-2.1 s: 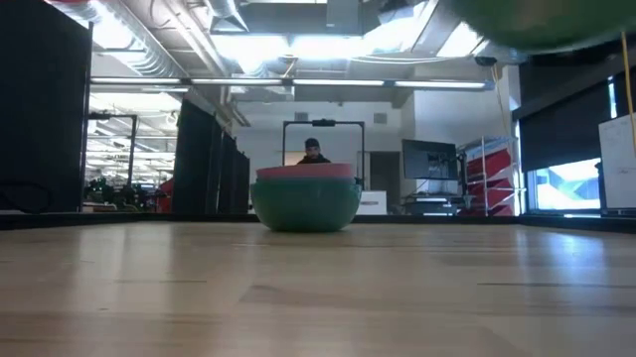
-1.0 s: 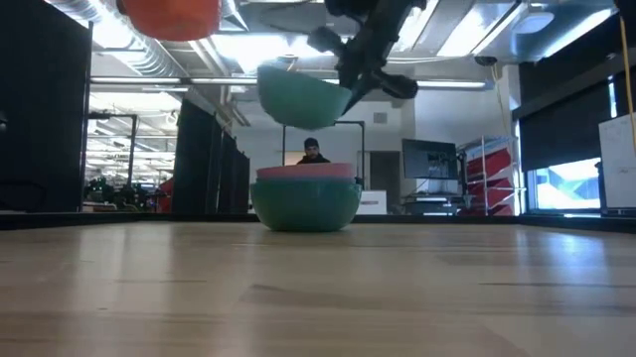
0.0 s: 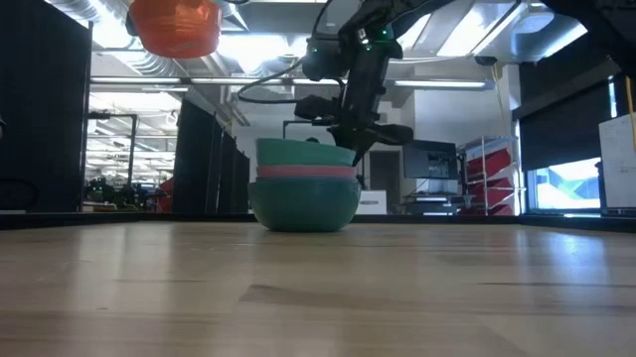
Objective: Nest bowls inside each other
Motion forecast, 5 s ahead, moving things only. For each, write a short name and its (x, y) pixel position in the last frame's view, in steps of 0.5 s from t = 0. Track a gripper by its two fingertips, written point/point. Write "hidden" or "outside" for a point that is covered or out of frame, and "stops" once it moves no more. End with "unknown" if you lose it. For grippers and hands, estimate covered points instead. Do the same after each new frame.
small orange bowl: (176, 25) (176, 25) (178, 26) (179, 26) (182, 30) (202, 42) (247, 61) (287, 86) (307, 114) (306, 139) (298, 158)
robot's left gripper: (173, 47)/(173, 47) (173, 47)/(173, 47) (174, 47)/(174, 47) (174, 47)/(174, 47) (175, 49)/(175, 49) (189, 64)/(189, 64) (231, 78)/(231, 78) (274, 98)/(274, 98) (291, 130)/(291, 130) (280, 147)/(280, 147) (279, 157)/(279, 157)
robot's right gripper: (346, 174)/(346, 174) (345, 175)/(347, 176) (338, 159)/(346, 162) (343, 158)/(349, 160) (341, 146)/(347, 148) (362, 105)/(367, 106) (396, 3)/(397, 5) outside outside outside outside

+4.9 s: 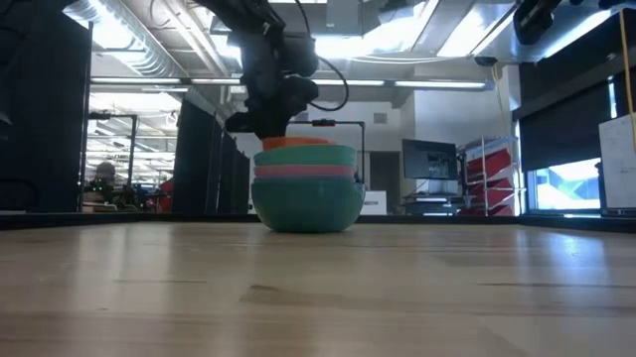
light green bowl: (305, 171) (305, 171) (307, 171) (308, 171) (308, 171) (308, 171) (308, 169) (309, 168) (311, 162) (316, 150) (317, 148)
pink bowl: (305, 189) (305, 189) (307, 189) (308, 189) (308, 189) (308, 189) (308, 189) (308, 188) (310, 185) (315, 179) (316, 178)
blue bowl: (305, 201) (305, 201) (307, 201) (308, 201) (308, 201) (308, 201) (308, 201) (308, 201) (310, 199) (315, 195) (316, 194)
robot's left gripper: (279, 155)/(280, 155) (278, 158)/(283, 156) (283, 157)/(293, 152) (278, 156)/(289, 151) (292, 153)/(304, 148) (298, 167)/(310, 163) (305, 190)/(308, 189) (301, 206)/(301, 206) (306, 208)/(306, 208) (316, 206)/(316, 206) (311, 149)/(311, 149)

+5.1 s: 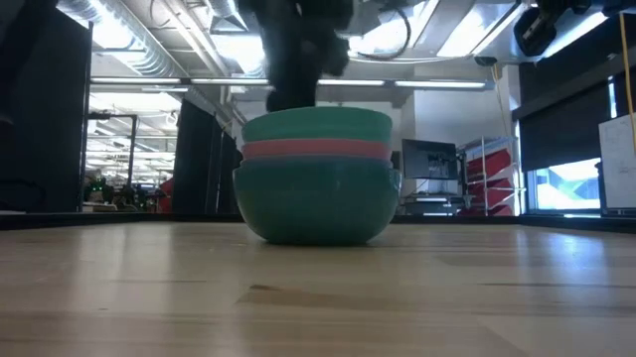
robot's left gripper: (307, 136)/(307, 136) outside outside outside (136, 18)/(136, 18) (128, 29)/(128, 29) (136, 44)/(136, 44) (142, 67)/(142, 67) (145, 77)/(145, 77) stops
robot's right gripper: outside outside outside (496, 20)/(496, 20) (503, 26)/(503, 26) (500, 57)/(500, 57) (499, 57)/(499, 57) (497, 68)/(497, 68) (498, 68)/(498, 68) (497, 74)/(497, 74) (497, 75)/(497, 75)

